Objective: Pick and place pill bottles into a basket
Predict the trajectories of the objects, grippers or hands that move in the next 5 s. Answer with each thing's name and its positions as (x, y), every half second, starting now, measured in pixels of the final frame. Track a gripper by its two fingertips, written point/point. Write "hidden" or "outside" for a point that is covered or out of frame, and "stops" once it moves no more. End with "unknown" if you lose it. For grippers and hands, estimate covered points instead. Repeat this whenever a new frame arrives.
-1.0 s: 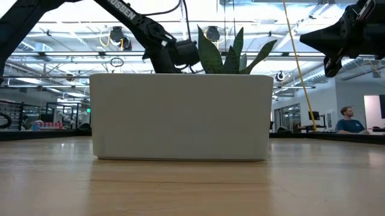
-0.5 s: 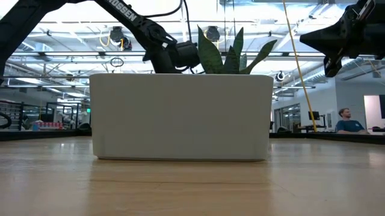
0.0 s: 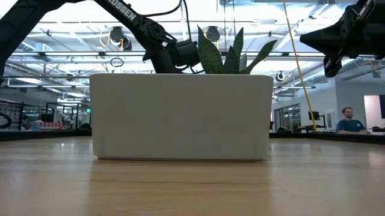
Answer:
white pill bottle: hidden hidden hidden (115, 0) (123, 0) (131, 34) (137, 85) hidden hidden hidden hidden
robot's left gripper: (184, 123)/(191, 122) (172, 110)/(178, 109) (144, 54)/(149, 48) outside outside (130, 35)/(125, 20) (136, 78)/(133, 71) (140, 99)/(138, 95) (139, 109)/(136, 105) (130, 86)/(124, 72) (135, 4)/(135, 3)

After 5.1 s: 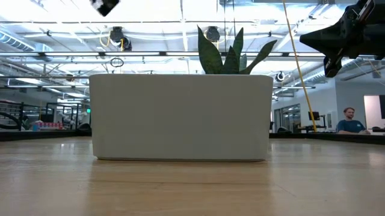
robot's left gripper: outside (87, 35)/(86, 34) (79, 52)/(79, 52) (85, 67)/(85, 67) (89, 69)/(89, 69) stops

